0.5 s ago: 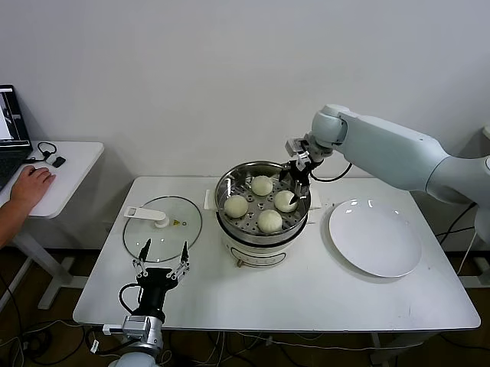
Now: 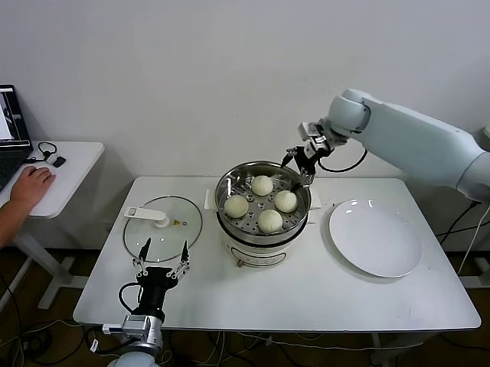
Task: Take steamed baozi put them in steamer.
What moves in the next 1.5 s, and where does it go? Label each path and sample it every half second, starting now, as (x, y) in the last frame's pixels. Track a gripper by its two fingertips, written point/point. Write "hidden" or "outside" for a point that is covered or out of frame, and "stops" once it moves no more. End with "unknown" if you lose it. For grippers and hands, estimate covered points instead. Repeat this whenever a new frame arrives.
robot's right gripper: (281, 170)/(290, 195) (304, 158)/(307, 186) (329, 161)/(321, 189) (356, 157)/(331, 178)

